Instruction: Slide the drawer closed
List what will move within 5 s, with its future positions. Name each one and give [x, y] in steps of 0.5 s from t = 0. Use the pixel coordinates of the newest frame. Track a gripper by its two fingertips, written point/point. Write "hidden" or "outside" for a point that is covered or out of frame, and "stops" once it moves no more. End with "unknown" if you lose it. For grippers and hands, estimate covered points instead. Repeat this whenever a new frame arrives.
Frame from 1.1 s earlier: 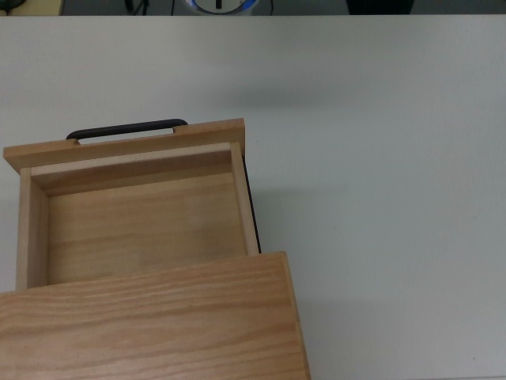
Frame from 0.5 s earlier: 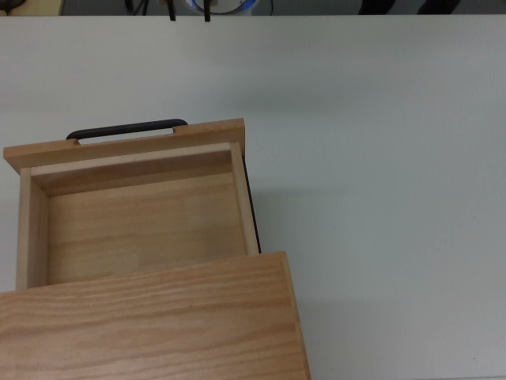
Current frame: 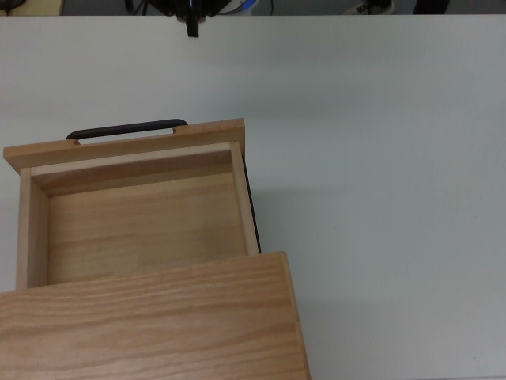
wooden drawer with black handle: [136, 220] [136, 220] [138, 256] [144, 332] [146, 352] stops
gripper: [195, 33]/[195, 33] [193, 115]/[193, 115] [193, 147]/[193, 147] [202, 247]/[203, 247] [203, 266]/[204, 266] [203, 172]/[204, 172] [205, 50]/[206, 50] [189, 24]/[218, 24] [170, 18]/[232, 18] [165, 17]/[231, 17] [153, 16]/[219, 18]

